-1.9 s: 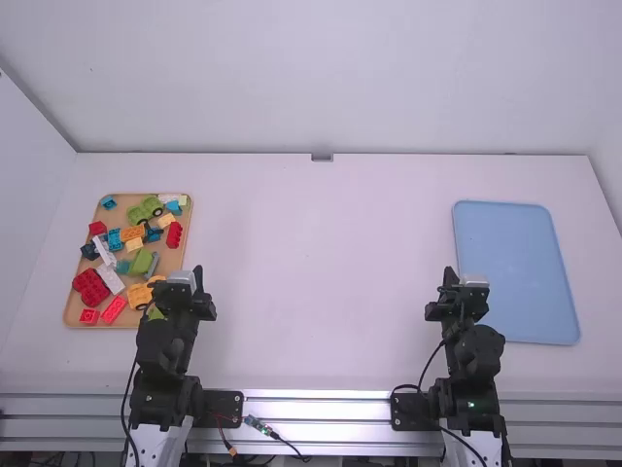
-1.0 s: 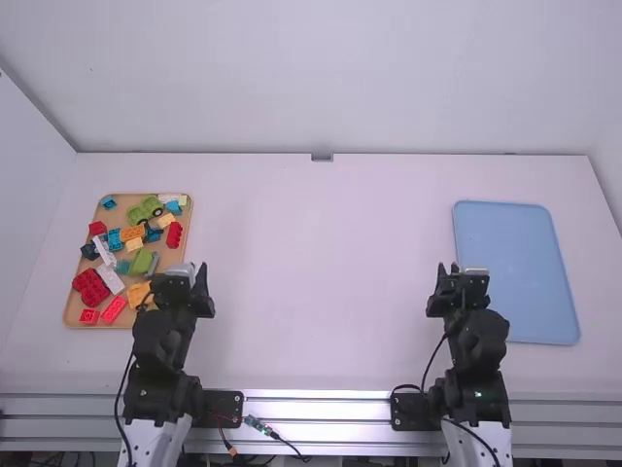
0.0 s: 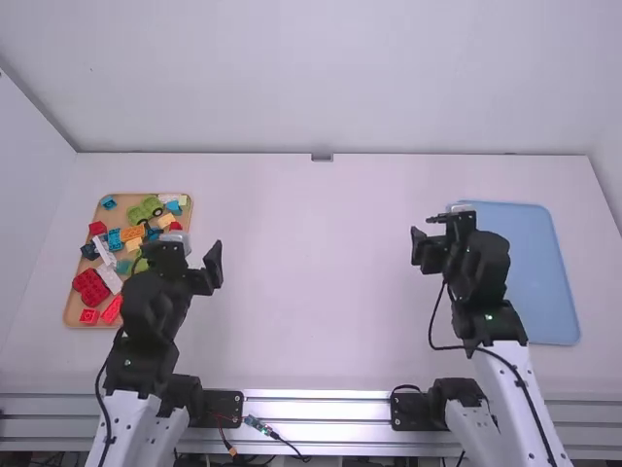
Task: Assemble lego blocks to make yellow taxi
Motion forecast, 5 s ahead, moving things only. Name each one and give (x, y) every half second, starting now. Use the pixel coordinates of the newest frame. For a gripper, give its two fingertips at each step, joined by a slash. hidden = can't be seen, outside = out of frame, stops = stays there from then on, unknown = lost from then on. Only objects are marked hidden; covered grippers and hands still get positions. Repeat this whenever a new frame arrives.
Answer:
robot's left gripper: (184, 241)/(219, 243) (180, 238)/(219, 227) (166, 243)/(204, 219) (169, 254)/(203, 226) (137, 284)/(152, 245) (155, 298)/(154, 263) (159, 298)/(157, 266) (160, 308)/(157, 278) (158, 308)/(155, 288) (161, 303)/(159, 282) (167, 305)/(164, 271)
robot's right gripper: (412, 228)/(448, 224) (388, 215)/(430, 205) (390, 214)/(433, 205) (391, 212)/(433, 204) (381, 213)/(423, 203) stops

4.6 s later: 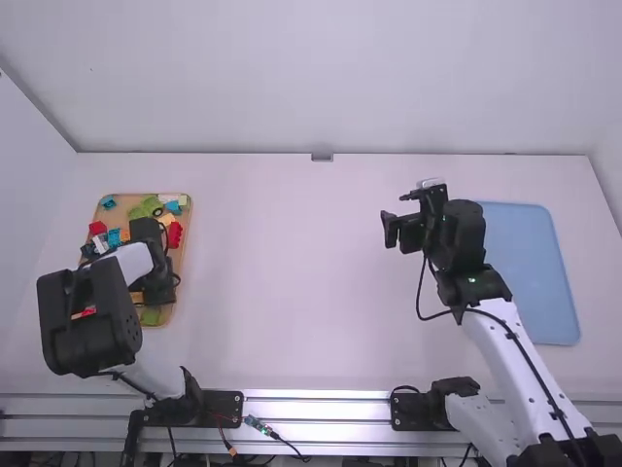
yellow wheeled lego car base: (148, 292) (148, 293) (148, 294) (148, 294) (146, 267) (201, 231) (305, 259) (312, 293) (317, 303) stops
robot's left gripper: (164, 302)/(162, 280) (166, 305)/(163, 272) (160, 302)/(158, 279) (159, 300)/(157, 283) (149, 275)/(150, 256) (197, 231)/(213, 218) (291, 250)/(303, 266) (307, 281)/(308, 300) (316, 295)/(315, 314) (315, 284)/(314, 321) (303, 239)/(309, 279)
robot's right gripper: (382, 213)/(424, 203) (382, 213)/(424, 203) (382, 213)/(424, 203) (382, 213)/(424, 203) (382, 213)/(424, 203) (382, 213)/(424, 203) (385, 220)/(427, 211) (399, 223)/(444, 217) stops

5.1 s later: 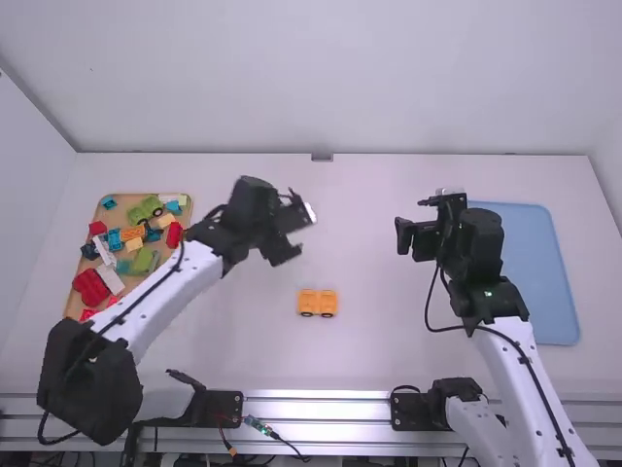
robot's left gripper: (283, 208)/(300, 246) (149, 189)/(191, 184) (136, 181)/(176, 175) (118, 180)/(157, 190) (115, 184)/(153, 195) (129, 195)/(165, 206) (139, 186)/(162, 205) (149, 199)/(168, 217) (157, 209)/(171, 224) (162, 216)/(174, 231) (166, 221)/(172, 228)
robot's right gripper: (397, 219)/(440, 214) (389, 217)/(432, 209) (383, 219)/(426, 209) (383, 220)/(426, 209) (377, 215)/(421, 201) (387, 210)/(432, 198) (388, 213)/(432, 201) (381, 213)/(425, 200) stops

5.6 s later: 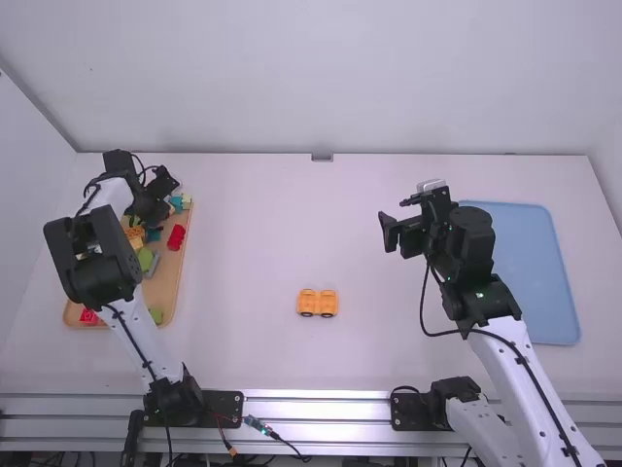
pale yellow lego brick: (168, 209) (189, 205) (239, 244) (270, 292) (272, 300) stops
robot's left gripper: (159, 209)/(166, 215) (165, 185)/(173, 192) (249, 249)/(252, 258) (268, 283)/(268, 293) (269, 300)/(268, 310) (273, 280)/(271, 317) (275, 271)/(273, 309) (276, 269)/(274, 309) (275, 276)/(277, 315) stops
robot's right gripper: (380, 214)/(423, 200) (377, 216)/(419, 201) (380, 220)/(422, 206) (385, 238)/(421, 216) (375, 248)/(404, 218) (364, 261)/(385, 229) (350, 282)/(362, 241) (344, 308)/(353, 268) (333, 324)/(337, 282) (329, 315)/(336, 276) (319, 316)/(324, 279)

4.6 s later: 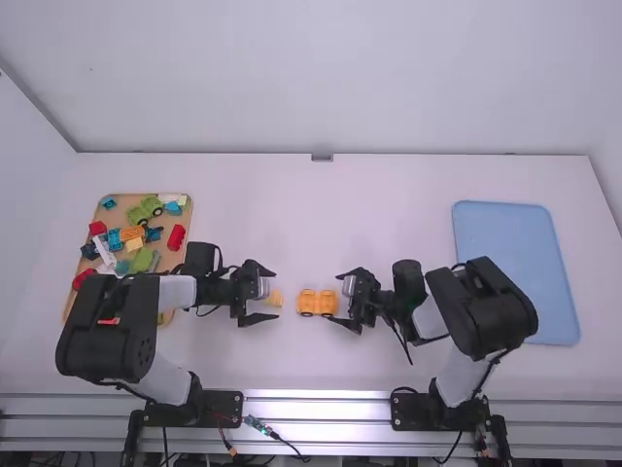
pale yellow lego brick: (274, 299) (274, 299) (274, 299) (275, 298) (275, 298) (278, 297) (285, 295) (293, 293) (298, 292) (303, 293) (308, 294)
robot's left gripper: (275, 276)/(277, 315) (275, 276)/(277, 315) (275, 275)/(278, 314) (278, 281)/(279, 318) (278, 285)/(279, 317) (279, 289)/(280, 303) (282, 292)/(282, 300) (294, 288)/(294, 297) (307, 291)/(306, 300) (308, 289)/(308, 298) (312, 288)/(312, 297)
robot's right gripper: (329, 317)/(336, 278) (319, 317)/(324, 279) (318, 313)/(322, 284) (318, 309)/(321, 288) (316, 307)/(318, 287) stops

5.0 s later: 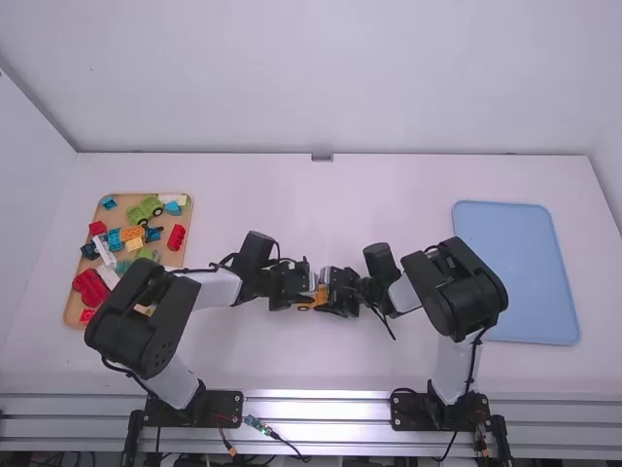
robot's left gripper: (312, 288)/(312, 297) (309, 287)/(309, 296) (308, 281)/(309, 301) (308, 280)/(309, 291) (307, 289)/(307, 289) (309, 293)/(309, 293) (310, 288)/(310, 288) (276, 242)/(285, 257) (228, 225)/(260, 248) (193, 219)/(231, 227) (136, 199)/(175, 187)
robot's right gripper: (315, 305)/(317, 285) (315, 305)/(317, 285) (315, 305)/(317, 285) (315, 305)/(317, 285) (315, 305)/(317, 285) (315, 305)/(317, 285) (316, 302)/(318, 282) (316, 303)/(318, 281) (318, 309)/(325, 274) (342, 298)/(359, 264) (342, 277)/(363, 243)

